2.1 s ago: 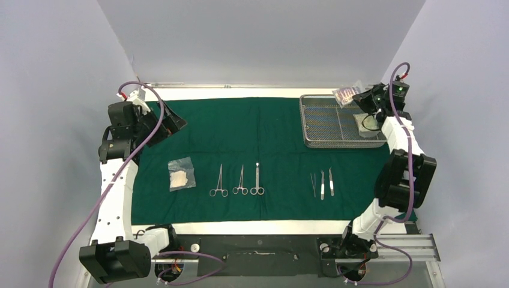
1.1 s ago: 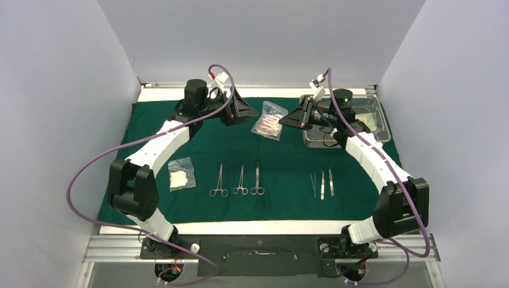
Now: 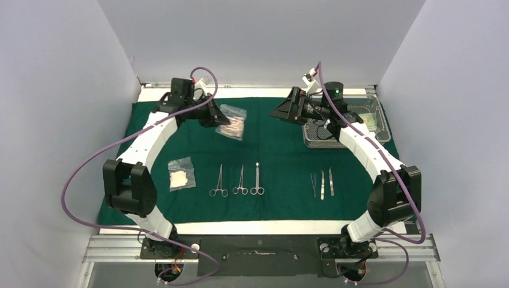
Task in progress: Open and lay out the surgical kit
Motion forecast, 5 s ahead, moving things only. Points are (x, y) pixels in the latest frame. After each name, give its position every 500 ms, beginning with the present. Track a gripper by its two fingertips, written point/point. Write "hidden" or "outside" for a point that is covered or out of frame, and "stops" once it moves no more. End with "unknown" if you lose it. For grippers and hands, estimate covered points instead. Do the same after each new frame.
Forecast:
clear packet of beige sticks: (231, 122) hidden hidden hidden hidden hidden (143, 178) stops
left gripper: (230, 121)/(228, 123) (183, 139)/(181, 141) (161, 154)/(158, 155) (151, 164)/(149, 166) (152, 168)/(143, 169) (160, 166)/(141, 166) (169, 155)/(147, 156) (174, 137)/(151, 142) (190, 132)/(170, 142) (193, 133)/(172, 142) (195, 134)/(174, 142)
right gripper: (270, 114)/(280, 120) (284, 113)/(298, 123) (294, 112)/(308, 123) (296, 111)/(310, 122) (299, 110)/(313, 121) (306, 107)/(321, 119) (323, 104)/(339, 117) (352, 98)/(364, 109) (354, 115)/(367, 119) (352, 120)/(367, 123) (352, 124)/(366, 126)

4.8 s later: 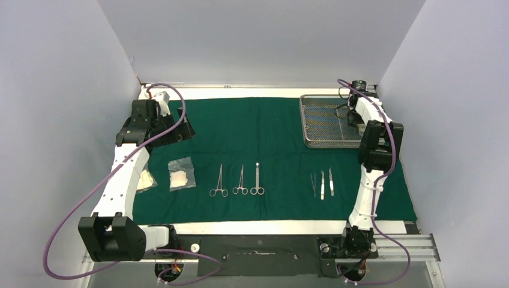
clear packet with pale green contents: (367, 124) (368, 125) (363, 126) (341, 131) (333, 132) (332, 132) (332, 132) (331, 132) (331, 129) (329, 117) (289, 110)
left gripper: (195, 134)/(174, 142) (195, 134)/(175, 142) (196, 133)/(175, 142) (198, 130)/(177, 140) (199, 125)/(180, 136) (201, 121)/(182, 133) (201, 122)/(182, 133) (201, 123)/(182, 133) (202, 123)/(183, 133) (205, 122)/(186, 132) (220, 120)/(203, 132)
right gripper: (351, 124)/(367, 126) (354, 125)/(366, 127) (355, 120)/(363, 123) (350, 100)/(357, 105) (328, 93)/(338, 102) (321, 104)/(335, 115) (332, 121)/(346, 132) (334, 130)/(343, 137) (338, 127)/(341, 131) (338, 111)/(339, 114) (297, 103)/(298, 105)

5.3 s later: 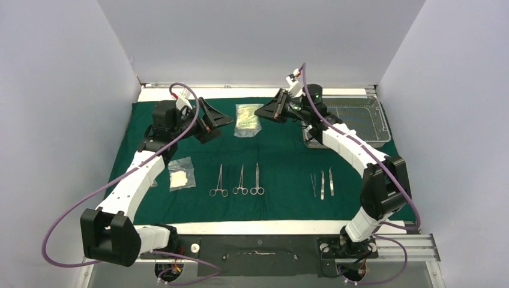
clear packet with pale green contents: (248, 120) (235, 127) (233, 130) (226, 135) (204, 149) (164, 172) hidden hidden hidden (162, 167) (160, 174)
left gripper: (234, 120)/(220, 133) (231, 121)/(222, 132) (227, 125)/(223, 130) (221, 132)/(219, 134) (199, 144)/(196, 145) (162, 164)/(158, 165) (162, 164)/(159, 165) (164, 163)/(161, 164) (167, 163)/(163, 164) (167, 158)/(163, 159) (164, 165)/(159, 166)
right gripper: (254, 112)/(255, 114) (241, 118)/(242, 120) (239, 120)/(240, 122) (238, 120)/(243, 124) (242, 117)/(252, 124) (258, 116)/(269, 125) (265, 117)/(276, 126) (272, 117)/(283, 126) (274, 116)/(285, 126) (276, 118)/(287, 128) (277, 121)/(289, 132)

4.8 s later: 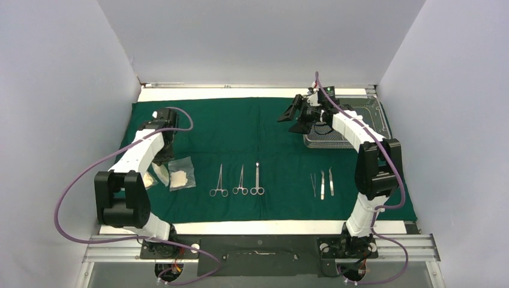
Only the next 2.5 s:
left gripper: (162, 164)/(159, 165) (167, 169)/(159, 169) (173, 154)/(153, 156) (186, 136)/(164, 145) (161, 142)/(141, 162) (136, 186)/(116, 205)
right gripper: (277, 121)/(289, 131) (278, 122)/(289, 132) (280, 120)/(293, 131) (308, 112)/(325, 121) (362, 118)/(377, 134) (393, 137)/(408, 154)

